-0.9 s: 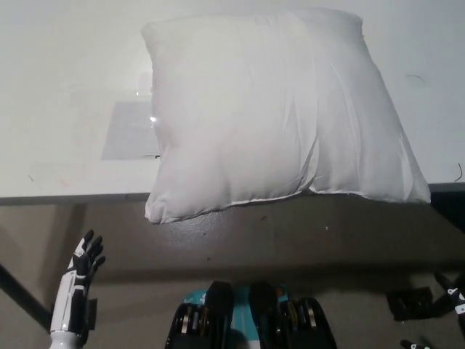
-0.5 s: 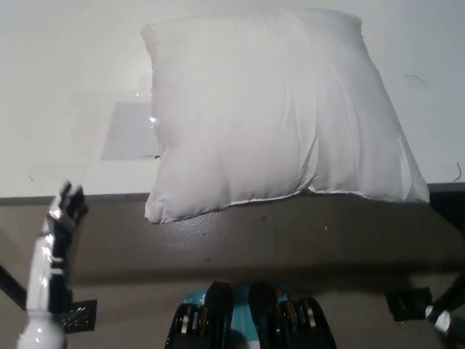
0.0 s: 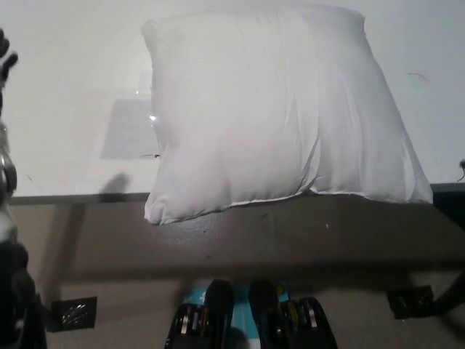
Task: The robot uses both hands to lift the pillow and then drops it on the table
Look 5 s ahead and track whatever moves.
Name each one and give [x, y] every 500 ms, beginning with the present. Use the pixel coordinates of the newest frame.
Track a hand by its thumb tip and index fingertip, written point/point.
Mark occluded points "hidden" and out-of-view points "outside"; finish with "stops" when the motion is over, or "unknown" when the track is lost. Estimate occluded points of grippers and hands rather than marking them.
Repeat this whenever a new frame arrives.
white pillow: [272, 111] [272, 111] [272, 111] [272, 111] [272, 111] [272, 111] [271, 108] [275, 104] [276, 102] [270, 102] [262, 101]
left hand: [0, 47]/[0, 22] [0, 0]/[0, 0] [14, 0]/[14, 0] [48, 3]/[47, 3] [80, 28]/[78, 26] [114, 79]/[111, 84] [118, 85]/[116, 89] [163, 83]/[163, 89] [175, 79]/[175, 87] [168, 82]/[168, 90] [161, 82]/[162, 90]
right hand: [461, 163]/[464, 98] [458, 45]/[464, 0] [464, 33]/[464, 0] [452, 38]/[462, 2] [396, 54]/[445, 19] [376, 79]/[420, 56] [370, 79]/[403, 73] [370, 76]/[389, 74] [370, 77]/[386, 75] [366, 97]/[373, 80] [358, 102]/[362, 83]

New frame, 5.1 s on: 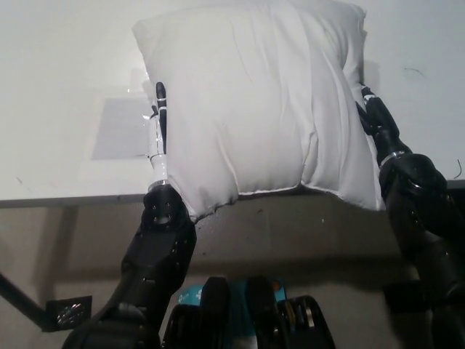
white pillow: [261, 101] [262, 57] [283, 0] [291, 0] [280, 17] [264, 86] [260, 109] [264, 96] [264, 123] [259, 126] [258, 125]
left hand: [160, 82]/[161, 90] [152, 28]/[154, 34] [155, 0]/[158, 0] [148, 0]/[151, 0] [158, 7]/[161, 10] [171, 55]/[170, 64] [166, 88]/[164, 95] [157, 71]/[155, 75] [114, 52]/[117, 36] [79, 38]/[84, 17] [19, 94]/[26, 59]
right hand: [356, 102]/[360, 84] [360, 60]/[373, 35] [402, 0]/[414, 0] [418, 0]/[431, 0] [393, 19]/[406, 13] [353, 99]/[366, 72] [351, 125]/[364, 94] [361, 107]/[379, 74] [373, 103]/[419, 33] [380, 99]/[436, 19] [448, 156]/[459, 82]

